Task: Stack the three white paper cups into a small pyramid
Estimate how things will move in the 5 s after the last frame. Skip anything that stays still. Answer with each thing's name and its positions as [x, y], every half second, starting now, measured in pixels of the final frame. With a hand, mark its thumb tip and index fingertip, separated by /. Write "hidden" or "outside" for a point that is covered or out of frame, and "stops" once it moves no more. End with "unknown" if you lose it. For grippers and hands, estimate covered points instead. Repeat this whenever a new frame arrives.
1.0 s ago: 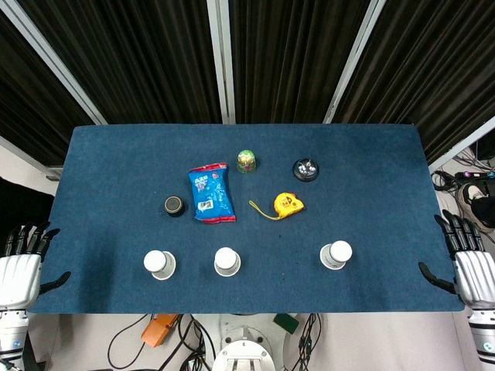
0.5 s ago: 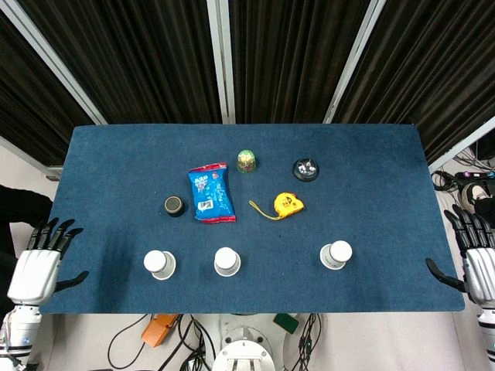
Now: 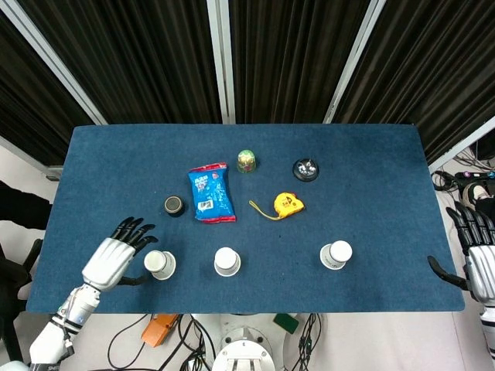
white paper cup: [160, 264] [160, 264] [161, 262] [180, 258] [198, 258] [202, 260] stops
white paper cup: [336, 255] [336, 255] [336, 255] [336, 255] [336, 255] [336, 255] [336, 255] [336, 255] [336, 254] [303, 243] [243, 248]
left robot hand: [146, 278]/[158, 240] [150, 280]/[165, 241] [152, 277]/[164, 244] [172, 272]/[183, 241] [190, 271]/[203, 240] [192, 274]/[207, 240] [174, 264]/[184, 231] [153, 258]/[157, 224] [144, 255]/[146, 222] [124, 258]/[124, 224] [116, 260]/[115, 227]
right robot hand: [428, 257]/[446, 208] [424, 255]/[440, 206] [422, 256]/[437, 208] [423, 258]/[438, 209] [424, 259]/[439, 210] [420, 260]/[432, 211] [380, 266]/[374, 220] [351, 267]/[335, 229] [344, 264]/[334, 234] [315, 254]/[302, 224] [255, 256]/[235, 227]

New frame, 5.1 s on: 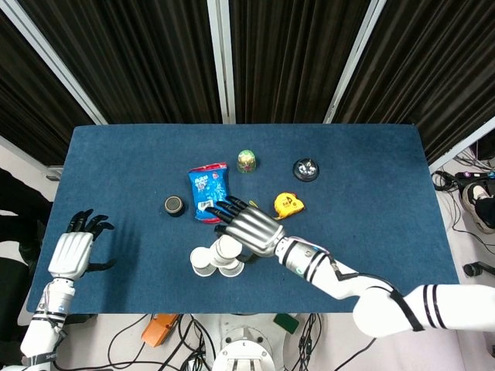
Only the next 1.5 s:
white paper cup: [225, 250] [212, 255] stops
left robot hand: [115, 260]/[114, 228] [115, 260]/[114, 228] [112, 258]/[110, 226] [108, 255]/[105, 223]
right robot hand: [237, 257]/[215, 229] [221, 263]/[196, 237] [232, 253]/[204, 222] [254, 239]/[224, 201]

